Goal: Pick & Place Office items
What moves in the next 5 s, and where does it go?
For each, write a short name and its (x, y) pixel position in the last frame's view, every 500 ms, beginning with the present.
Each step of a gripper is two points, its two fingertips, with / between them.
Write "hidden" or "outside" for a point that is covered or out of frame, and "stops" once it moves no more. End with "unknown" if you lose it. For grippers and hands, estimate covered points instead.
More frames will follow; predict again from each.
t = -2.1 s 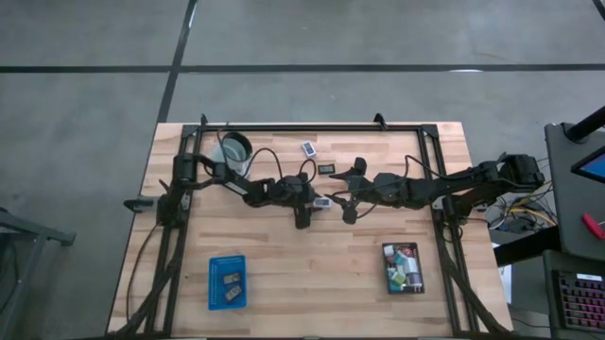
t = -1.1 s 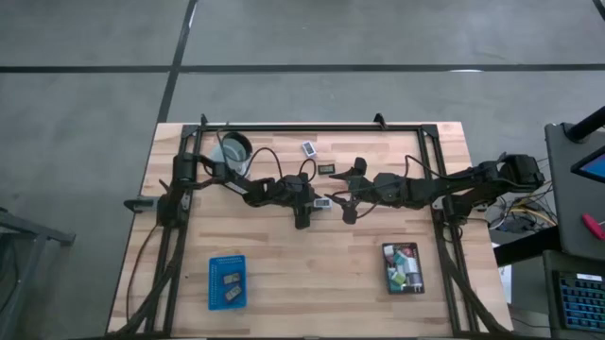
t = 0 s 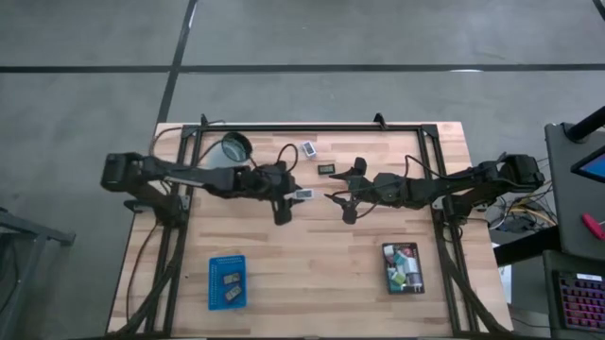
white digital thermometer: (303, 195) (280, 203) (256, 222) (233, 254) (224, 270) (226, 274) (228, 279) stops
robot's left gripper: (302, 191)/(303, 201) (277, 196)/(281, 207) (254, 215)/(260, 225) (233, 251)/(236, 262) (225, 266)/(227, 277) (226, 270)/(230, 281) (226, 274)/(230, 286) (225, 272)/(230, 286) (222, 268)/(227, 283) (230, 248)/(235, 262) (251, 213)/(261, 225)

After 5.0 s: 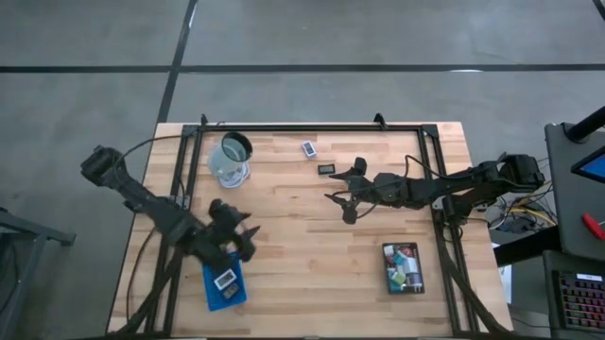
robot's left gripper: (251, 213)/(261, 225) (284, 192)/(294, 202) (300, 171)/(308, 182) (304, 155)/(310, 165) (308, 151)/(317, 158) (311, 152)/(314, 154) (317, 154)/(317, 154) (312, 154)/(312, 154) (306, 148)/(306, 148) (306, 151)/(306, 151) (314, 167)/(314, 168)

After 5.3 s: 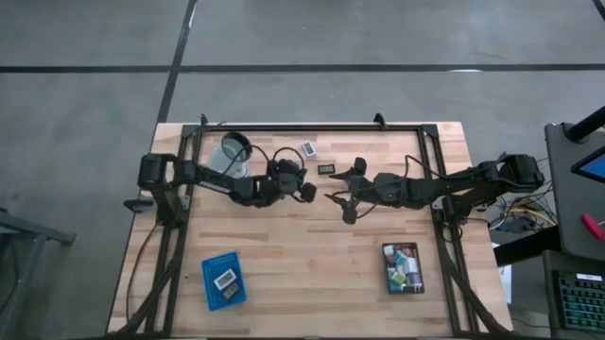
robot's left gripper: (306, 171)/(306, 172) (309, 171)/(310, 172) (319, 161)/(319, 161) (315, 154)/(315, 154) (316, 153)/(317, 153) (315, 153)/(315, 153) (310, 153)/(310, 153) (307, 151)/(307, 151) (308, 150)/(308, 150) (308, 153)/(309, 153) (289, 156)/(289, 156)

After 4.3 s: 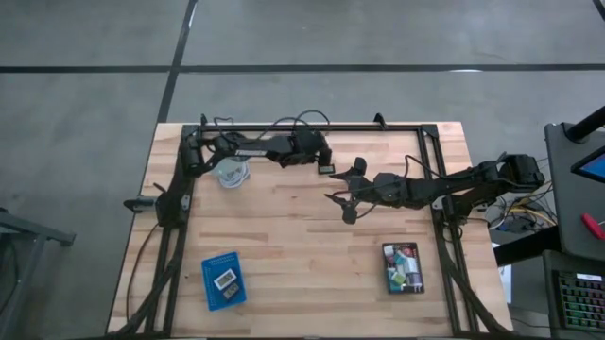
robot's left gripper: (309, 152)/(309, 152) (296, 154)/(297, 154) (274, 152)/(274, 152) (276, 178)/(277, 179) stops
robot's right gripper: (324, 194)/(328, 177) (324, 195)/(328, 178) (324, 194)/(328, 177) (324, 194)/(328, 178) (327, 184)/(335, 169) (330, 181)/(337, 169) (333, 175)/(333, 175) (328, 169)/(328, 169) (314, 157)/(314, 157) (318, 143)/(318, 143) (306, 142)/(306, 142)

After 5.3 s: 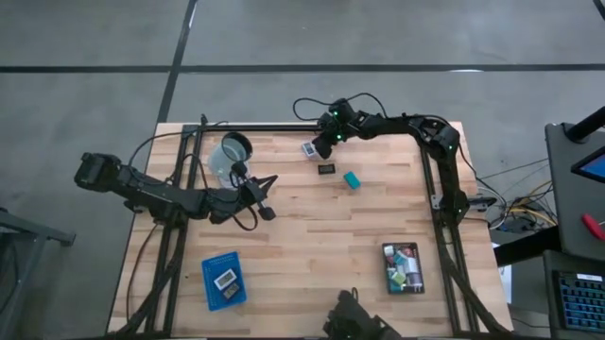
robot's right gripper: (311, 143)/(311, 143) (316, 153)/(316, 153) (311, 155)/(311, 155) (309, 153)/(309, 153) (309, 157)/(309, 157) (310, 160)/(310, 160) (302, 137)/(302, 137) (302, 131)/(302, 131) (301, 125)/(301, 125) (305, 130)/(305, 130) (312, 126)/(312, 126)

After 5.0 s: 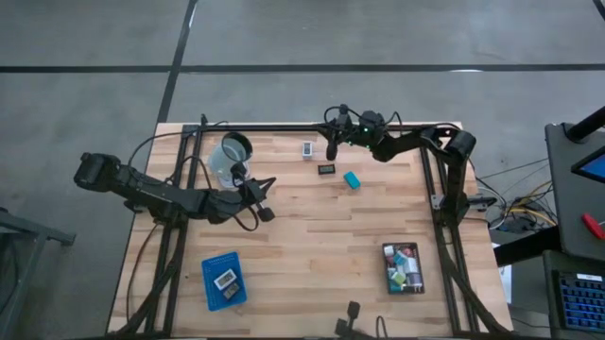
robot's left gripper: (275, 178)/(275, 179) (275, 178)/(275, 178) (275, 178)/(275, 178) (274, 179)/(275, 179) (274, 179)/(275, 179) (274, 179)/(275, 179) (273, 180)/(273, 180) (273, 180)/(273, 180) (275, 173)/(276, 173) (284, 158)/(284, 158) (302, 164)/(302, 164)
robot's right gripper: (312, 126)/(312, 126) (304, 122)/(304, 122) (302, 138)/(302, 138) (306, 143)/(306, 143) (309, 151)/(309, 151) (302, 141)/(302, 141) (300, 153)/(300, 153) (307, 160)/(307, 160) (304, 158)/(304, 158) (305, 140)/(305, 140) (338, 145)/(338, 145)

